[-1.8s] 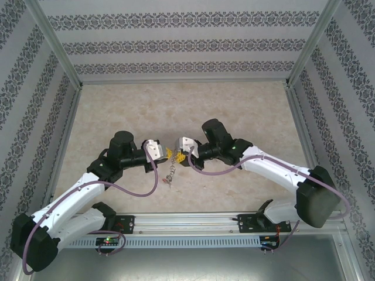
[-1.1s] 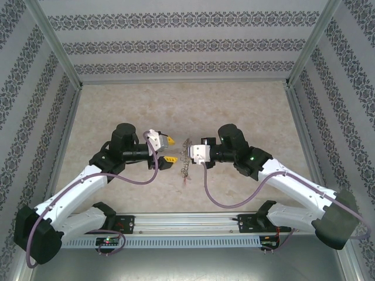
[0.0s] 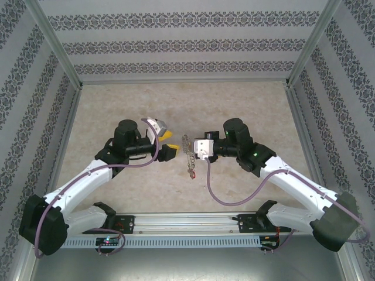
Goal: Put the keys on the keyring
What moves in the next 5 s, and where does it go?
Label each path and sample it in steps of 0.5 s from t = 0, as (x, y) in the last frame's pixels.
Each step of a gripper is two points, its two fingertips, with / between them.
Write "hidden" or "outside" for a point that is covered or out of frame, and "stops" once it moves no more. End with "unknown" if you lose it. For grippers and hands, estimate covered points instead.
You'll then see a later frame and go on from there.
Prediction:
large metal keyring holder with small rings: (189, 153) (186, 146) (185, 138) (186, 135) (188, 138) (192, 146) (193, 152) stops
red-headed key: (192, 174) (183, 168) hidden (173, 152) (173, 155) (173, 161) (173, 165) hidden hidden hidden hidden
robot's left gripper: (172, 135)/(180, 148) (177, 142)/(182, 156) (181, 140)/(187, 154) (183, 135)/(188, 140) (181, 136)/(183, 137) (183, 146)/(184, 149) (186, 154)/(186, 157) (187, 143)/(188, 160) (194, 141)/(194, 159) (198, 151)/(198, 156) (197, 153)/(197, 156)
robot's right gripper: (190, 145)/(190, 145) (188, 138)/(188, 138) (190, 129)/(190, 128) (188, 127)/(188, 127) (185, 130)/(189, 126) (207, 144)/(211, 130) (204, 156)/(204, 146) (204, 154)/(204, 153) (207, 155)/(207, 154) stops

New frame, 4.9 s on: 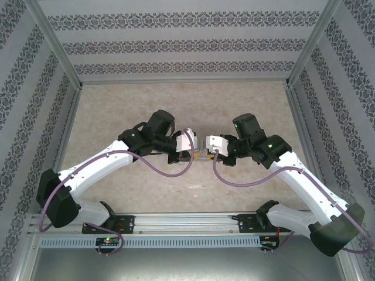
large metal keyring holder with small rings: (195, 153) (198, 154) (202, 155) (205, 155) (205, 157) (204, 159) (203, 162) (201, 164) stops
robot's left gripper: (197, 153)/(197, 156) (200, 149)/(201, 153) (202, 148)/(202, 151) (202, 152)/(202, 155) (201, 153)/(201, 156) (198, 160)/(198, 163) stops
robot's right gripper: (209, 154)/(209, 153) (213, 153)/(215, 145) (219, 149)/(222, 139) (213, 153)/(215, 143) (211, 153)/(212, 144) (215, 158)/(214, 148) (213, 160)/(211, 154) (210, 160)/(208, 156) (210, 161)/(208, 156) (211, 164)/(208, 159) (208, 165)/(206, 161)

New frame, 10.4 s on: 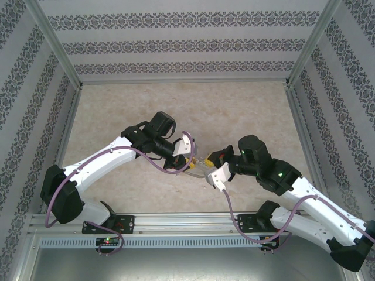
red-headed key: (176, 170) hidden (200, 156) (197, 158) (196, 159) (196, 161) (196, 162) hidden hidden (197, 159) (197, 159)
yellow-headed key: hidden hidden (202, 157) (195, 155) (196, 157) (199, 159) (197, 163) (193, 166) (194, 165) (196, 161) (196, 162)
robot's left gripper: (195, 165)/(194, 168) (193, 150)/(189, 168) (188, 141)/(187, 165) (192, 154)/(193, 161) (195, 156)/(195, 161) (196, 161)/(196, 165) (196, 164)/(196, 164) (194, 164)/(194, 165) (195, 164)/(195, 164) (197, 163)/(197, 163) (197, 160)/(197, 167)
robot's right gripper: (205, 161)/(205, 160) (207, 164)/(207, 163) (202, 158)/(202, 158) (199, 159)/(199, 159) (199, 159)/(199, 159) (199, 161)/(199, 160) (199, 164)/(200, 163) (199, 167)/(199, 164) (198, 167)/(198, 163) (198, 163)/(198, 163) (201, 165)/(201, 165)

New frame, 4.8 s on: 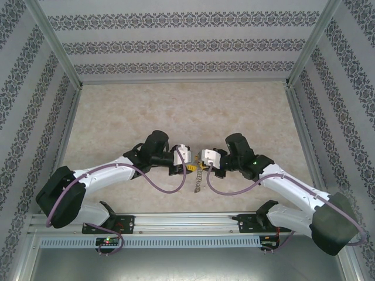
large metal keyring holder with small rings: (199, 172) (198, 174) (198, 173) (200, 170) (200, 171) (196, 172) (197, 172) (203, 169) (203, 171) stops
yellow-headed key: (196, 159) (196, 166) (198, 165) (204, 160) (206, 159) (204, 161) (204, 160) (206, 160) (201, 160) (198, 159) (201, 161)
robot's left gripper: (196, 160)/(196, 168) (198, 164)/(197, 168) (199, 166)/(199, 166) (200, 163)/(200, 163) (200, 163)/(200, 163) (200, 163)/(200, 163) (201, 163)/(201, 163) (201, 159)/(201, 166) (199, 160)/(200, 167) (202, 159)/(202, 166) (205, 158)/(205, 164)
robot's right gripper: (201, 165)/(201, 165) (201, 167)/(201, 167) (201, 166)/(201, 166) (204, 163)/(204, 159) (203, 166)/(203, 161) (202, 167)/(202, 163) (202, 165)/(203, 163) (205, 162)/(205, 162) (209, 164)/(209, 164) stops

